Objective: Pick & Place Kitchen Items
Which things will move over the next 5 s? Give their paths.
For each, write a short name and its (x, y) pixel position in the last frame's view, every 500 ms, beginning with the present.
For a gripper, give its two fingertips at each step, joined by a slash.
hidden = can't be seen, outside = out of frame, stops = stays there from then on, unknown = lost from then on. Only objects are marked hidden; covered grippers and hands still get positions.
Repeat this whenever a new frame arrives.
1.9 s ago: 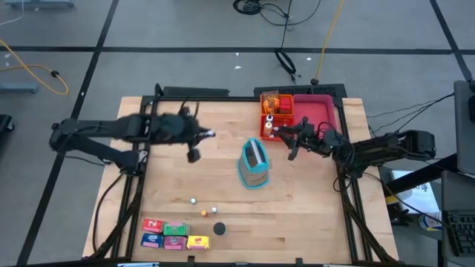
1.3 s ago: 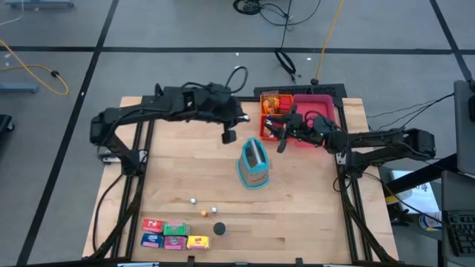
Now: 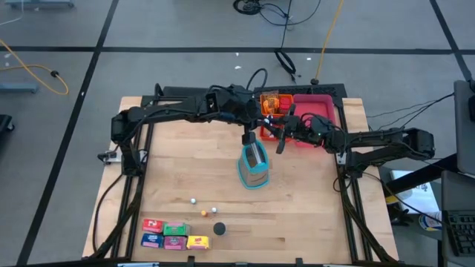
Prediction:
small dark bottle with white cap: (266, 122) (269, 120) (277, 121) (285, 122) (288, 124) (283, 128) (281, 132) stops
robot's left gripper: (267, 120)/(267, 122) (253, 111)/(254, 118) (225, 114)/(227, 120) (211, 135)/(213, 142) (201, 156)/(203, 162) (200, 162)/(202, 168) (198, 172)/(199, 178) (194, 191)/(193, 198) (192, 196)/(191, 203) stops
robot's right gripper: (263, 122)/(264, 119) (265, 119)/(266, 116) (274, 118)/(275, 116) (283, 123)/(285, 122) (286, 123)/(288, 122) (284, 123)/(286, 121) stops

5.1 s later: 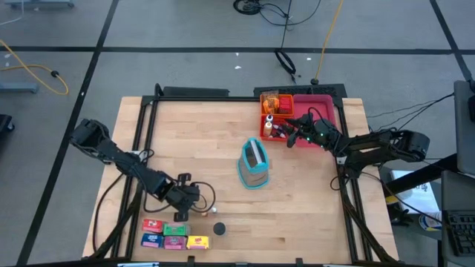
small dark bottle with white cap: hidden hidden hidden (214, 142) (240, 113) (261, 113) (265, 114) (267, 115) (267, 115) (267, 115) (271, 116)
robot's left gripper: (195, 199)/(195, 204) (195, 196)/(195, 198) (201, 174)/(202, 176) (212, 137)/(213, 138) (242, 113)/(243, 115) (263, 112)/(263, 114) (266, 111)/(267, 113) (268, 114)/(268, 116) (267, 113)/(268, 116) (263, 110)/(265, 116) (241, 95)/(245, 105)
robot's right gripper: (281, 123)/(284, 119) (281, 123)/(284, 119) (280, 123)/(283, 120) (278, 124)/(281, 119) (272, 124)/(275, 119) (267, 120)/(269, 114) (264, 119)/(267, 113) (263, 117)/(264, 115) (263, 117)/(264, 115) (264, 116)/(265, 114) (269, 115)/(270, 113)

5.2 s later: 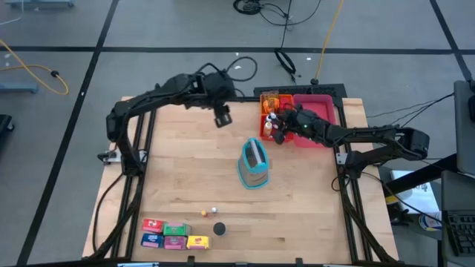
small dark bottle with white cap: (273, 118) (280, 122) (284, 123) (279, 126) stops
small red bottle with orange cap: (204, 213) (204, 213) (204, 213) (204, 213) (204, 213) hidden hidden hidden hidden (211, 182) (215, 149)
robot's left gripper: (225, 97)/(229, 107) (202, 116)/(206, 124) (200, 140)/(203, 148) (202, 157)/(204, 166) (200, 184)/(199, 193) (203, 201)/(200, 211) (205, 207)/(202, 216) (206, 211)/(203, 219) (206, 212)/(205, 214) (205, 193)/(205, 195) (211, 144)/(212, 146)
robot's right gripper: (272, 118)/(273, 116) (277, 123)/(279, 122) (282, 124)/(284, 122) (280, 125)/(285, 120) stops

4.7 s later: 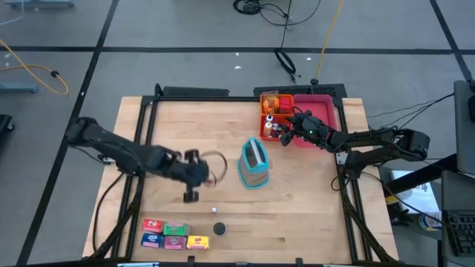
small red bottle with orange cap: (211, 182) (218, 132) (241, 114) (260, 104) (270, 108) (271, 109) (271, 111) (278, 111) (287, 110) stops
robot's left gripper: (207, 179)/(207, 180) (215, 128)/(216, 130) (238, 100)/(238, 101) (260, 101)/(261, 102) (269, 107)/(269, 109) (271, 112)/(271, 114) (268, 109)/(269, 114) (249, 107)/(251, 113) (242, 109)/(244, 115) (246, 109)/(248, 115) (246, 109)/(248, 115)
robot's right gripper: (279, 122)/(284, 118) (278, 122)/(283, 117) (274, 120)/(279, 115) (272, 120)/(276, 114) (269, 116)/(274, 109) (268, 112)/(269, 111) (269, 112)/(269, 112) (271, 110)/(271, 110) (282, 109)/(283, 109) stops

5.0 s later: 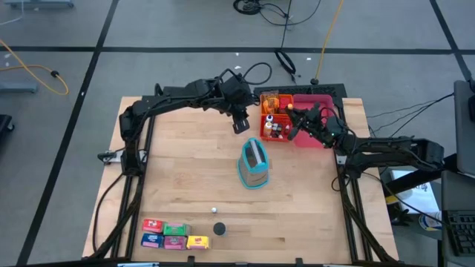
small red bottle with orange cap: (289, 109) (292, 113) (294, 116) (296, 120) (293, 123) (290, 127) (287, 130) stops
robot's left gripper: (246, 109)/(248, 115) (246, 109)/(248, 115) (245, 111)/(247, 116) (244, 120)/(246, 126) (246, 129)/(247, 136) (241, 145)/(242, 151) (227, 158)/(228, 165) (216, 174)/(217, 181) (217, 203)/(216, 211) (219, 212)/(216, 223) (212, 197)/(210, 210)
robot's right gripper: (285, 108)/(286, 107) (284, 109)/(286, 107) (283, 112)/(284, 111) (291, 118)/(292, 117) (287, 123)/(288, 122) (284, 127)/(285, 126) (282, 128)/(285, 125) (280, 127)/(283, 123) (277, 136)/(279, 131) stops

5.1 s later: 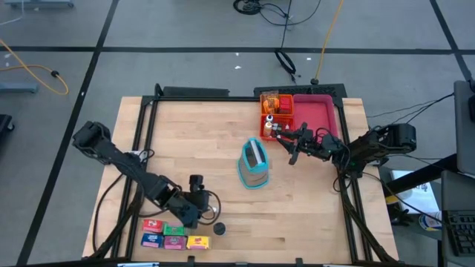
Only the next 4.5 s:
small bottle with white cap: (214, 210) (214, 210) (214, 210) (214, 210) (216, 206) (215, 175) (219, 128) (243, 108) (260, 110) (273, 116)
robot's left gripper: (212, 196)/(210, 210) (212, 197)/(210, 210) (214, 199)/(210, 212) (218, 204)/(214, 215) (218, 208)/(217, 210) (220, 179)/(219, 181) (224, 125)/(225, 127) (247, 105)/(248, 108) (268, 106)/(269, 108) (279, 115)/(279, 117)

